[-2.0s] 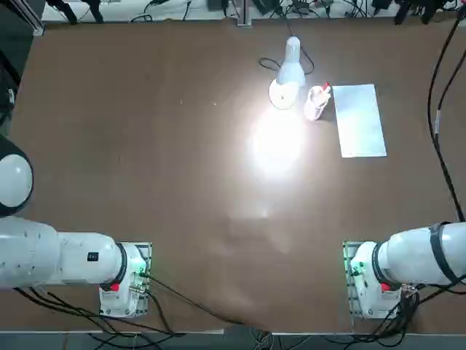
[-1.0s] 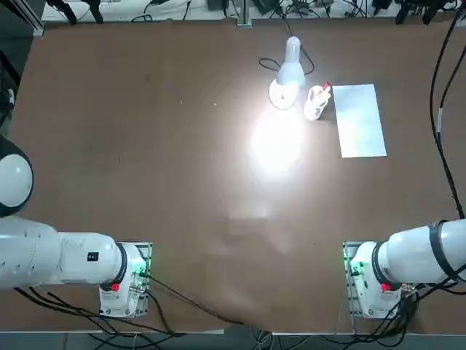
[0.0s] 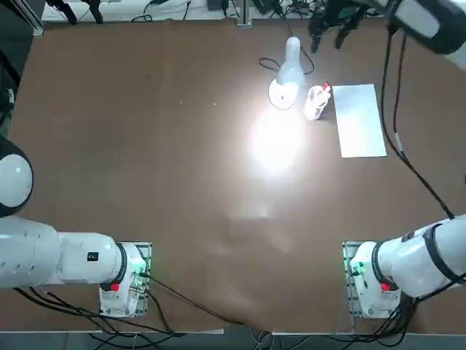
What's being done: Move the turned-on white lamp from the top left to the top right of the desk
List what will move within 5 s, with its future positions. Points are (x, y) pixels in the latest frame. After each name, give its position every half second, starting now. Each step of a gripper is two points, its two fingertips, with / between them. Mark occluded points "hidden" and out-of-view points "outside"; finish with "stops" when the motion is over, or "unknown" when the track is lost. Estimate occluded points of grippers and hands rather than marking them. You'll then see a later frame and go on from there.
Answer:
white desk lamp: (288, 76) (288, 76) (288, 76) (288, 76) (288, 76) (288, 76) (327, 53) (366, 30) (396, 15) (401, 23) (407, 30)
right gripper: (313, 52)/(338, 48) (283, 58)/(307, 53) (282, 52)/(305, 51) (282, 55)/(304, 54) (283, 57)/(302, 57) (284, 58)/(301, 58) outside outside outside outside (423, 1)/(437, 10)

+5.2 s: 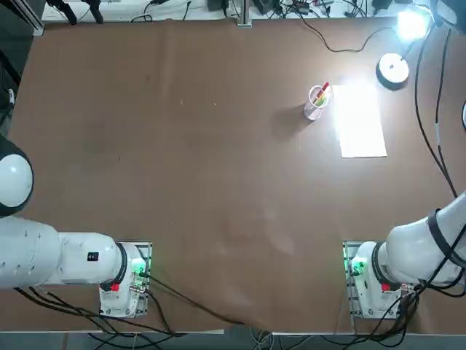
white desk lamp: (409, 34) (403, 35) (401, 36) (401, 38) (399, 38) (397, 40) (396, 42) stops
right gripper: (423, 1)/(437, 10) (416, 5)/(430, 14) (412, 8)/(426, 16) (411, 10)/(424, 19) (408, 11)/(422, 20) (405, 13)/(419, 22) (402, 15)/(417, 24) (400, 16)/(417, 26) (402, 11)/(423, 23) (423, 2)/(446, 11) outside

